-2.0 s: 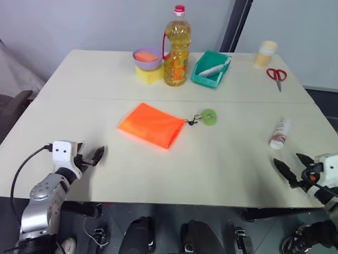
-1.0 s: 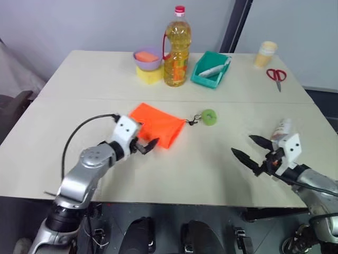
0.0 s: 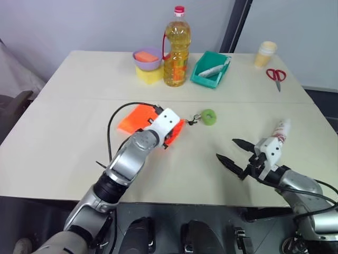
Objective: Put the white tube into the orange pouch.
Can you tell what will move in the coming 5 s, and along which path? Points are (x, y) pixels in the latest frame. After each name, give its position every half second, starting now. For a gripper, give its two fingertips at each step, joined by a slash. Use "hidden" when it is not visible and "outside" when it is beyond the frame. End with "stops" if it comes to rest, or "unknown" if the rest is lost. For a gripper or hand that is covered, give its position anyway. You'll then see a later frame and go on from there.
white tube: (280, 134) (281, 135) (281, 136) (279, 132) (273, 122) (195, 147) (188, 146) (170, 134) hidden (162, 129) (161, 130)
green ring charm: (209, 117) (201, 119) (195, 121) (194, 121) (194, 121) (195, 121) (195, 121) (195, 121) (194, 121) stops
left gripper: (163, 127)/(174, 132) (153, 125)/(155, 127) (156, 123)/(159, 125) (164, 126)/(167, 128) (165, 126)/(167, 128) (164, 125)/(166, 128) (167, 127)/(170, 129) (174, 134)/(176, 136) (172, 136)/(174, 138) (164, 138)/(166, 140) (156, 137)/(164, 147)
right gripper: (216, 153)/(232, 139) (231, 141)/(249, 131) (260, 130)/(282, 128) (268, 137)/(289, 137) (267, 132)/(281, 130) (202, 162)/(213, 152) (194, 160)/(204, 150) (174, 146)/(184, 138) (166, 141)/(176, 134) (173, 149)/(186, 133) (188, 137)/(202, 120)

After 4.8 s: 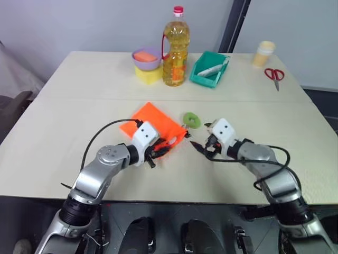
green ring charm: (192, 120) (192, 120) (205, 118) (218, 114) (221, 113) (216, 115) (220, 114) stops
left gripper: (165, 139)/(171, 148) (143, 133)/(154, 146) (134, 129)/(146, 140) (148, 118)/(160, 131) (176, 113)/(185, 131) (193, 116)/(196, 137) (198, 117)/(200, 138) (199, 119)/(202, 139) (199, 121)/(202, 137) (200, 124)/(202, 133) (201, 125)/(203, 129)
right gripper: (190, 141)/(204, 124) (186, 131)/(199, 114) (202, 125)/(208, 119) (216, 122)/(221, 118) (219, 121)/(225, 117) (214, 123)/(220, 120) (218, 123)/(224, 119) stops

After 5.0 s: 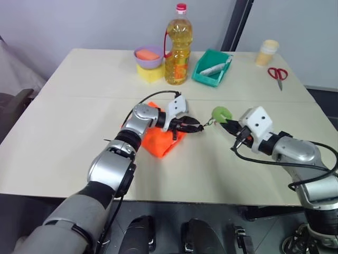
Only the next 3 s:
orange drawstring pouch: (155, 130) (155, 130) (155, 130) (152, 130) (149, 130) (146, 131) (145, 132)
green ring charm: (222, 115) (222, 115) (222, 115) (226, 114) (231, 112) (219, 132) (213, 147)
left gripper: (201, 125)/(203, 129) (202, 126)/(203, 130) (202, 129)/(202, 131) (185, 132)/(185, 135) (169, 136)/(169, 138) (159, 140)/(162, 152) (147, 140)/(154, 158)
right gripper: (220, 123)/(225, 119) (220, 123)/(225, 119) (220, 123)/(225, 119) (225, 121)/(230, 117) (230, 118)/(236, 115) (222, 132)/(231, 122) (219, 146)/(231, 132)

